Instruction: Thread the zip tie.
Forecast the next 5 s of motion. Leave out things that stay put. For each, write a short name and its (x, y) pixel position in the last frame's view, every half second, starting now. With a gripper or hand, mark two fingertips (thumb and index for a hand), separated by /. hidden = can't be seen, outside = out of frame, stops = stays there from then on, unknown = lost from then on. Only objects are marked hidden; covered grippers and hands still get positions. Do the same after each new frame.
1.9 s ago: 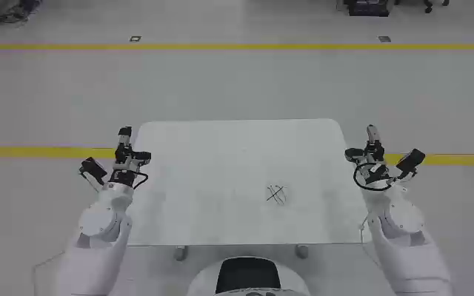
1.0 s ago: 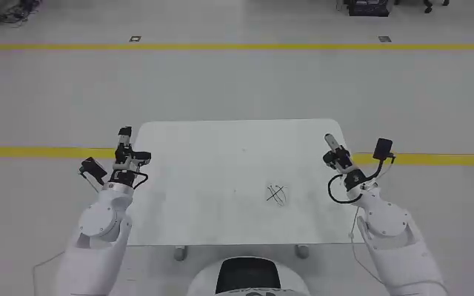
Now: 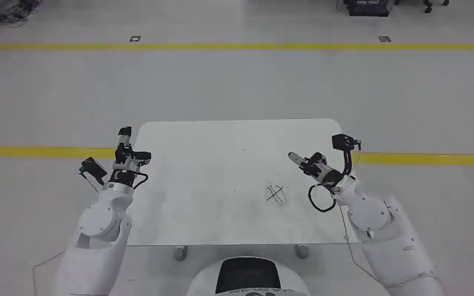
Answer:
robot's right gripper: (289, 154)/(313, 159) (278, 160)/(308, 160) (268, 169)/(302, 160) (263, 176)/(297, 164) (259, 185)/(290, 164) (257, 190)/(287, 168) (262, 201)/(289, 177) (264, 204)/(290, 179) stops

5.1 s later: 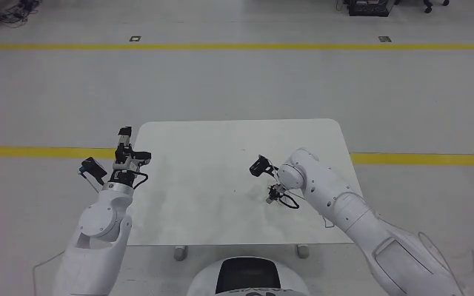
robot's right gripper: (267, 203)/(290, 178) (266, 208)/(287, 181) (266, 208)/(287, 180) (266, 208)/(287, 180) (262, 208)/(286, 183) (262, 208)/(288, 185) (262, 209)/(288, 186) (265, 207)/(290, 185) (270, 201)/(283, 189) stops

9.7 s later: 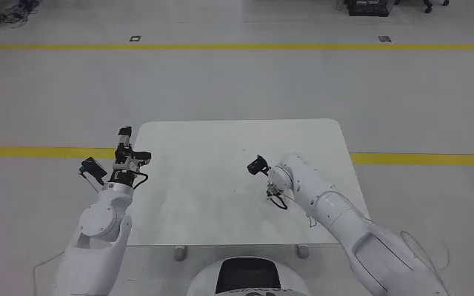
black zip tie: (273, 192) (275, 190) (277, 189) (273, 184) (273, 182) (276, 182) (283, 186) (283, 186) (282, 185) (280, 183) (278, 182)
robot's left gripper: (144, 155)/(127, 129) (144, 155)/(127, 129) (144, 155)/(127, 129) (144, 155)/(127, 129) (144, 155)/(127, 129) (144, 155)/(127, 129) (144, 155)/(127, 129) (146, 154)/(130, 129) (168, 159)/(176, 145) (187, 167)/(212, 172) (203, 171)/(232, 185)
robot's right gripper: (273, 191)/(273, 191) (277, 189)/(277, 189) (277, 188)/(277, 188) (272, 182)/(272, 182) (273, 182)/(273, 182) (275, 181)/(275, 181) (282, 186)/(282, 186) (282, 186)/(282, 186) (282, 186)/(282, 186) (280, 183)/(280, 183) (276, 182)/(277, 182)

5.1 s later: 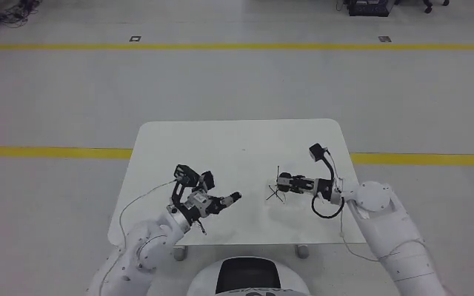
black zip tie: (278, 181) (279, 179) (279, 177) (277, 176) (274, 174) (273, 171) (272, 169) (270, 167) (270, 165) stops
robot's left gripper: (208, 175)/(239, 195) (216, 178)/(247, 207) (238, 185)/(263, 225) (243, 173)/(268, 214) (248, 168)/(270, 208) (253, 162)/(270, 202) (249, 151)/(266, 189) (248, 142)/(265, 180) (252, 139)/(266, 178) (258, 139)/(267, 180) (262, 140)/(268, 181)
robot's right gripper: (276, 181)/(277, 181) (281, 177)/(281, 177) (279, 175)/(279, 175) (275, 174)/(275, 174) (274, 174)/(274, 174) (271, 172)/(271, 172) (270, 168)/(270, 168) (269, 165)/(269, 165) (270, 162)/(270, 163) (272, 161)/(272, 162) (272, 159)/(272, 159)

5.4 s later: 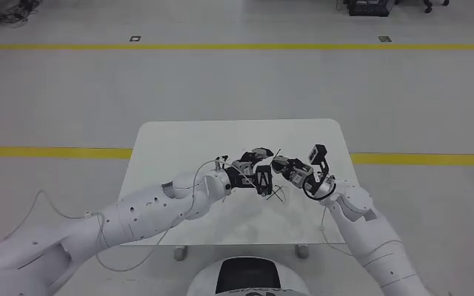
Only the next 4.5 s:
black zip tie: (272, 161) (271, 162) (272, 162) (272, 162) (271, 162) (271, 162) (263, 161) (255, 161) (247, 160) (242, 152)
robot's left gripper: (266, 145)/(269, 176) (267, 148)/(269, 168) (266, 150)/(267, 163) (267, 154)/(268, 163) (269, 157)/(270, 166) (270, 158)/(270, 169) (270, 163)/(270, 164) (265, 159)/(265, 159) (251, 156)/(251, 156) (244, 150)/(244, 150)
robot's right gripper: (273, 159)/(273, 159) (272, 161)/(272, 161) (272, 161)/(272, 161) (272, 161)/(272, 161) (272, 161)/(272, 161) (272, 160)/(272, 161) (271, 160)/(271, 161) (274, 154)/(270, 167) (283, 149)/(274, 175) (279, 152)/(272, 178)

